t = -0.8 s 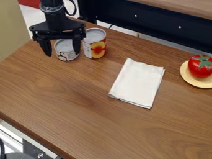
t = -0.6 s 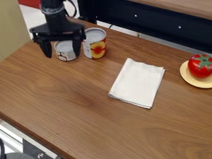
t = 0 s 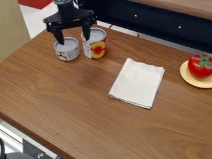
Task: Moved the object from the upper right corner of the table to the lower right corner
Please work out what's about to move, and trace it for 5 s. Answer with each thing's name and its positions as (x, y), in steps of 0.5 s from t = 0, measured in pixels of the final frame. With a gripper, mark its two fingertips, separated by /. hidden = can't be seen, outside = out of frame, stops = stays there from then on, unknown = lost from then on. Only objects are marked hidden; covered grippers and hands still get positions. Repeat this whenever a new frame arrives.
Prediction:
red and yellow peach can: (94, 43) (94, 43) (94, 43) (94, 43) (93, 47) (91, 56) (88, 69) (84, 78) (80, 85) (76, 92) (72, 96)
black robot gripper: (62, 44)/(87, 40) (73, 31)/(95, 25) (78, 27)/(97, 21) (79, 27)/(98, 22) (79, 37)/(98, 32) (78, 49)/(100, 45) (76, 59)/(100, 58) (71, 67)/(96, 66) (66, 72)/(93, 72) (63, 77)/(90, 78) (61, 75)/(87, 76)

